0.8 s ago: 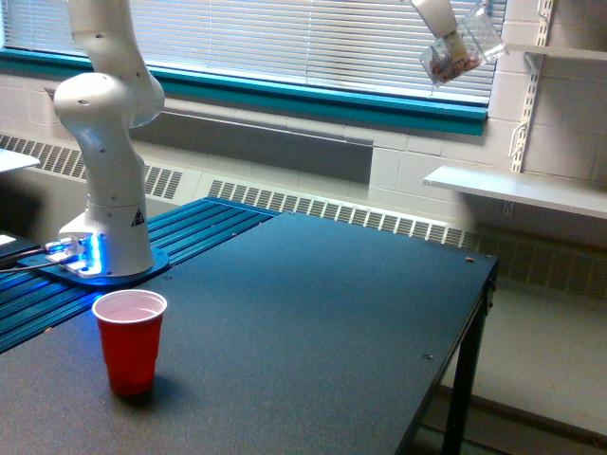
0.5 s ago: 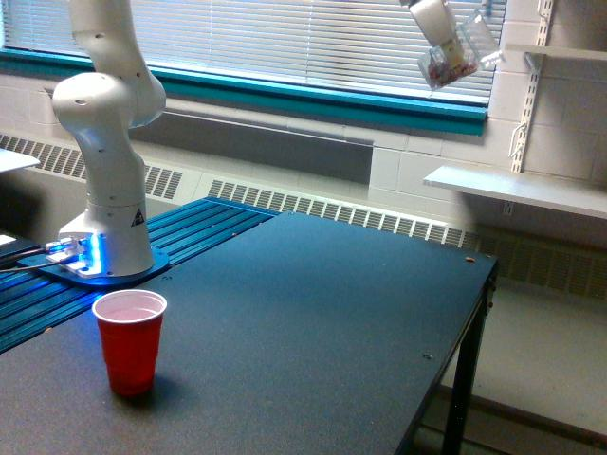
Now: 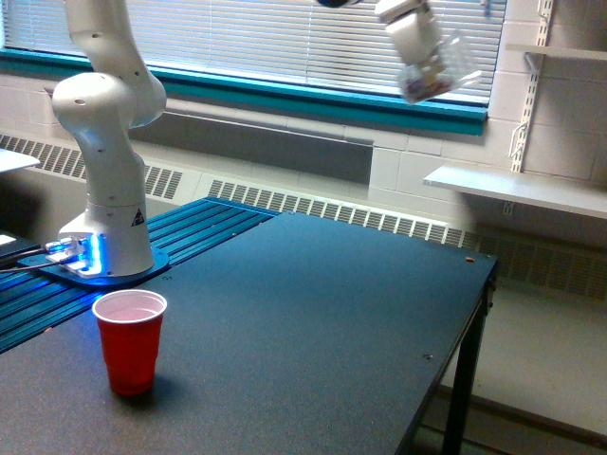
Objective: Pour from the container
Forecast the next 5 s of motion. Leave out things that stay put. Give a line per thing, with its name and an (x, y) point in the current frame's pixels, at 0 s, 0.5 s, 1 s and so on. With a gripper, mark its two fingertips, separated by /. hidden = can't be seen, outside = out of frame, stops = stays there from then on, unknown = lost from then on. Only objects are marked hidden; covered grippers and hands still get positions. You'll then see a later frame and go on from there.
clear plastic container: (439, 69) (384, 70) (325, 86) (266, 101) (228, 122) (203, 147) (178, 171) (168, 194) (156, 205) (156, 220) (161, 232)
red and white beans: (427, 87) (371, 89) (316, 101) (260, 112) (226, 130) (206, 152) (185, 174) (175, 195) (164, 205) (164, 219) (169, 231)
gripper: (435, 78)/(436, 77) (382, 80)/(384, 79) (319, 96)/(322, 95) (261, 104)/(265, 103) (211, 125)/(216, 125) (189, 125)/(194, 124) (181, 166)/(186, 165) (177, 192)/(182, 191) (162, 201)/(167, 200) (163, 213)/(168, 213) (169, 228)/(174, 227)

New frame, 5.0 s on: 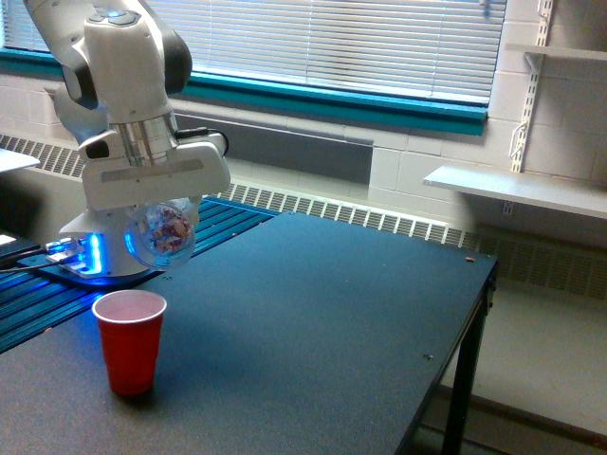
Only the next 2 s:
clear plastic container: (161, 232) (138, 232) (115, 232) (121, 238) (128, 238)
red and white beans: (169, 231) (146, 233) (124, 234) (124, 261) hidden
gripper: (169, 228)/(174, 227) (137, 220)/(142, 220) (119, 220)/(124, 220) (134, 226)/(139, 226) (138, 226)/(144, 226)

